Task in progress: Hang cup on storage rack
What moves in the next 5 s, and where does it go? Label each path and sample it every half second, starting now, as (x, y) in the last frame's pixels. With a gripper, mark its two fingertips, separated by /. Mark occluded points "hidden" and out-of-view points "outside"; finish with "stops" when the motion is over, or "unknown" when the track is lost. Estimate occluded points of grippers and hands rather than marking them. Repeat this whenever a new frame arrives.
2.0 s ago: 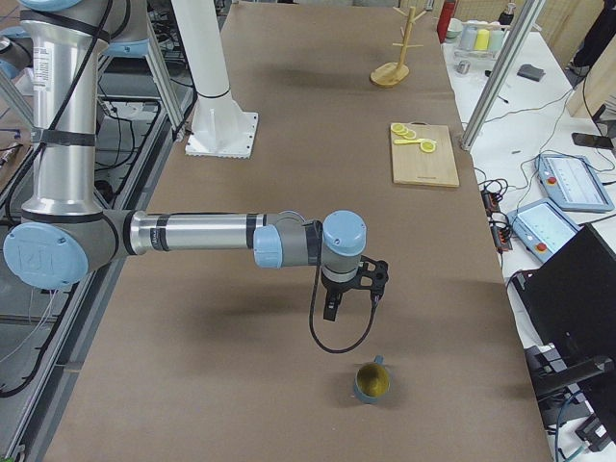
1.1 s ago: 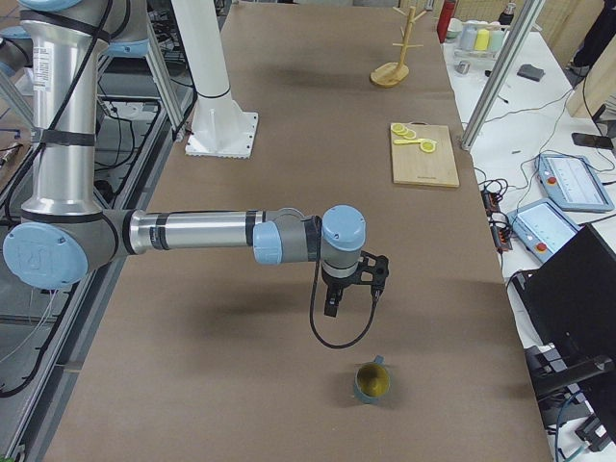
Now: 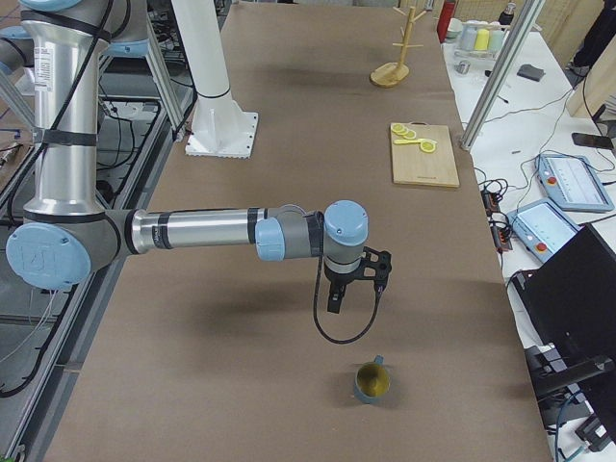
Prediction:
robot's right gripper: (342, 274)/(336, 306) (343, 276)/(335, 307) (354, 282)/(343, 312) (362, 316)/(344, 347) (368, 359)/(345, 388) (367, 374)/(341, 401) (368, 376)/(342, 404) (370, 377)/(346, 404) (366, 381)/(344, 407) (359, 390)/(353, 397) (379, 379)/(379, 380)

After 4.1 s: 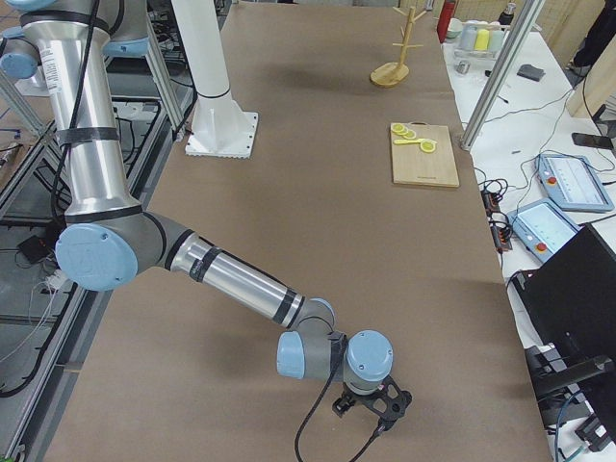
blue cup with yellow interior: hidden hidden hidden hidden hidden (403, 186) (379, 157) (355, 128) (352, 127) stops
robot's right gripper: (366, 382)/(345, 406) (359, 390)/(357, 393) (389, 373)/(388, 375) (433, 320)/(432, 322) (422, 227)/(422, 229) (391, 149)/(391, 150) (363, 129)/(364, 130) (358, 125)/(358, 125) (356, 128)/(356, 129) stops

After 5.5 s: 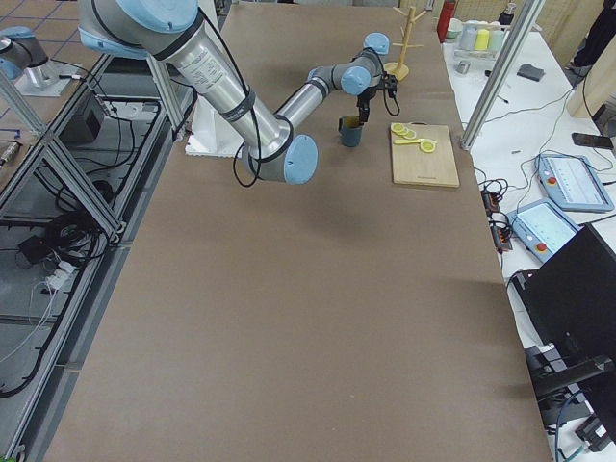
blue cup with yellow interior: (350, 131) (350, 131) (350, 131) (350, 131) (350, 131) (350, 131) (350, 131) (350, 131) (351, 130) (366, 111) (382, 91)
robot's left gripper: outside outside (346, 21)/(337, 27) (354, 64)/(343, 71) (346, 93)/(334, 99) (338, 106)/(326, 111) (345, 114)/(332, 121) (346, 117)/(336, 123) (341, 123)/(337, 125) (348, 113)/(345, 114) (371, 82)/(370, 82)
robot's right gripper: (360, 107)/(361, 124) (368, 113)/(369, 131) (380, 127)/(378, 148) (385, 139)/(382, 160) (388, 149)/(384, 169) (388, 151)/(384, 172) (387, 152)/(383, 172) (385, 152)/(382, 172) (384, 152)/(381, 171) (385, 147)/(381, 168) (384, 141)/(381, 161)

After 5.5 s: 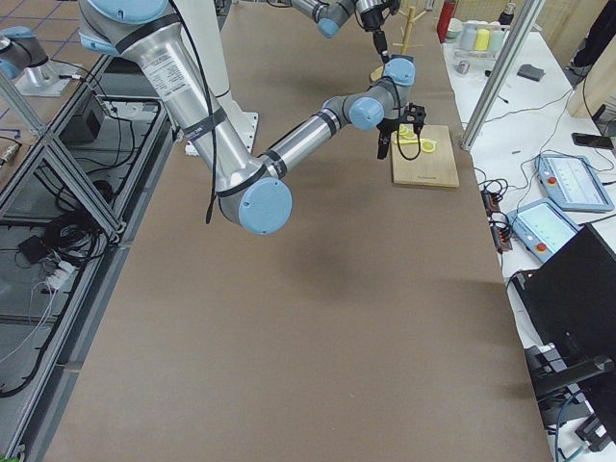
blue cup with yellow interior: (398, 70) (412, 44) (406, 31) (400, 29) (398, 29) (407, 28) (416, 26) stops
robot's left gripper: (396, 55)/(398, 53) (401, 36)/(403, 32) (394, 24)/(395, 19) (381, 27)/(383, 22) (385, 24)/(387, 19) (395, 22)/(397, 17) (402, 23)/(404, 17) stops

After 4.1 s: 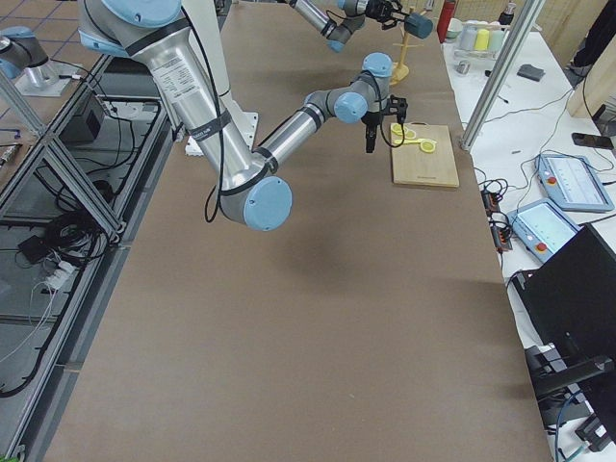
robot's left gripper: (406, 21)/(408, 16) (405, 22)/(407, 17) (405, 23)/(407, 18) (405, 23)/(407, 18) (404, 23)/(406, 18) (402, 26)/(406, 14) (396, 27)/(405, 6) (387, 17)/outside outside outside outside
robot's right gripper: (370, 132)/(369, 152) (370, 131)/(369, 151) (369, 131)/(368, 151) (369, 131)/(368, 150) (369, 130)/(368, 150) (369, 130)/(368, 150) (368, 131)/(367, 150) (367, 132)/(366, 151) (366, 134)/(365, 153) (369, 148)/(369, 168) (382, 183)/(384, 204)

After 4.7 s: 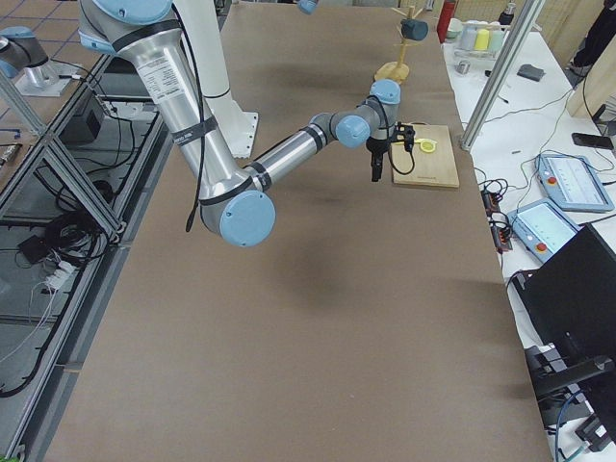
robot's left gripper: outside outside outside outside outside outside outside/(351, 2) outside/(348, 6) stops
robot's right gripper: (374, 160)/(374, 180) (384, 199)/(388, 221) (387, 243)/(393, 268) (380, 276)/(384, 306) (367, 296)/(366, 328) (358, 303)/(354, 336) (357, 302)/(353, 336) (362, 292)/(359, 325) (359, 285)/(355, 317) stops

